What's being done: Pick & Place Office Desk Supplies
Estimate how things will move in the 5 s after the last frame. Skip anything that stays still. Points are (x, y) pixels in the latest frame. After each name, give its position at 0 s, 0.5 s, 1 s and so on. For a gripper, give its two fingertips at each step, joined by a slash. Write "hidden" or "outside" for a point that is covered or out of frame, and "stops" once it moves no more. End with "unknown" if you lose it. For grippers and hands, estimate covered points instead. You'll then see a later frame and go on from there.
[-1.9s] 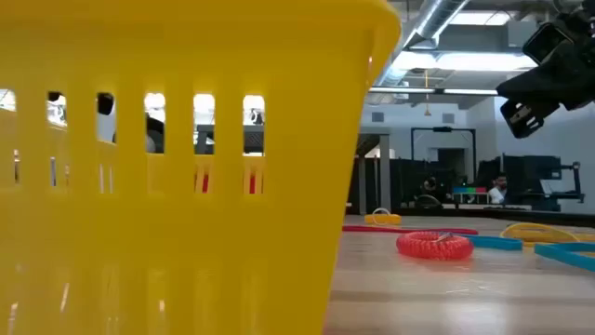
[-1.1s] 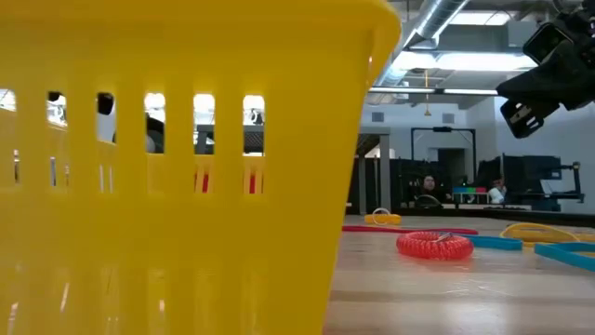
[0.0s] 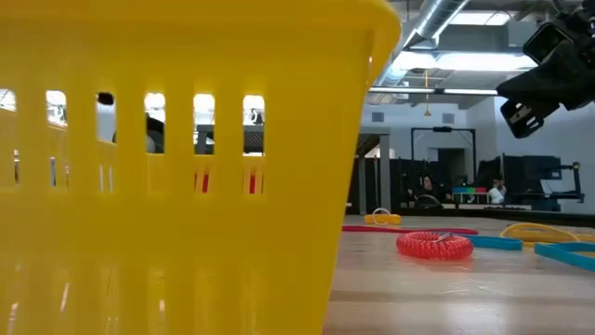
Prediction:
yellow coil keychain: (382, 219) (382, 219) (382, 219) (382, 219) (382, 219) (382, 219) (382, 219) (382, 219) (382, 219) (390, 221) (378, 185)
right gripper: (496, 88)/(498, 92) (494, 75)/(496, 79) (491, 54)/(492, 58) (487, 29)/(488, 34) (468, 29)/(467, 35) (426, 66)/(419, 77) (397, 187)/(391, 179) (391, 213)/(383, 203) (391, 224)/(387, 209) (391, 226)/(392, 218) (380, 187)/(378, 181)

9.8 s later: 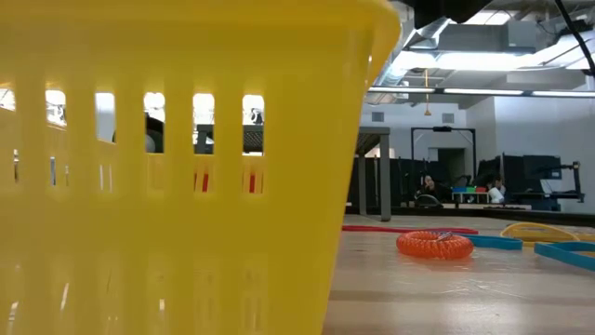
left gripper: outside outside outside outside outside outside outside (262, 132)/(264, 127) (264, 141)/(266, 135) (267, 152)/(269, 145) (269, 165)/(271, 157)

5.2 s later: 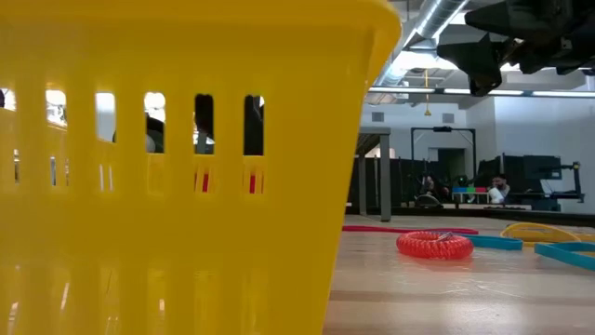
left gripper: (270, 171)/(271, 164) (257, 186)/(260, 179) (265, 175)/(269, 165) (275, 158)/(279, 147) (277, 123)/(281, 112) outside outside (175, 144)/(182, 135) (176, 164)/(183, 155) (177, 192)/(184, 182) (175, 207)/(183, 198)
right gripper: (465, 18)/(436, 50) (465, 20)/(436, 52) (465, 21)/(436, 53) (465, 21)/(436, 53) (465, 21)/(436, 53) (465, 20)/(436, 53) (465, 21)/(436, 54) (460, 25)/(434, 56) (458, 30)/(433, 60) (458, 35)/(433, 65) (456, 39)/(432, 69)

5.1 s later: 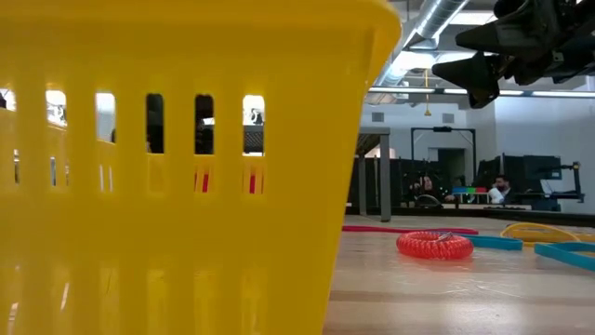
left gripper: (175, 209)/(182, 200) (171, 216)/(178, 207) (167, 220)/(175, 210) (166, 223)/(173, 213) (165, 223)/(171, 216) (165, 223)/(170, 219) (166, 213)/(170, 210) (169, 188)/(173, 185) (171, 163)/(175, 160) (171, 140)/(175, 137) (171, 126)/(175, 123)

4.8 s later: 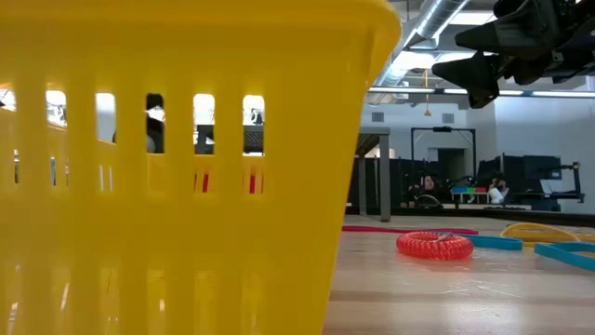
right gripper: (455, 39)/(431, 69) (452, 37)/(430, 69) (404, 47)/(393, 79) (288, 51)/(284, 79) (253, 88)/(253, 110) (236, 112)/(237, 122) (232, 116)/(234, 123) (231, 116)/(233, 121) (231, 115)/(233, 119) (245, 71)/(247, 74) (265, 51)/(267, 55)

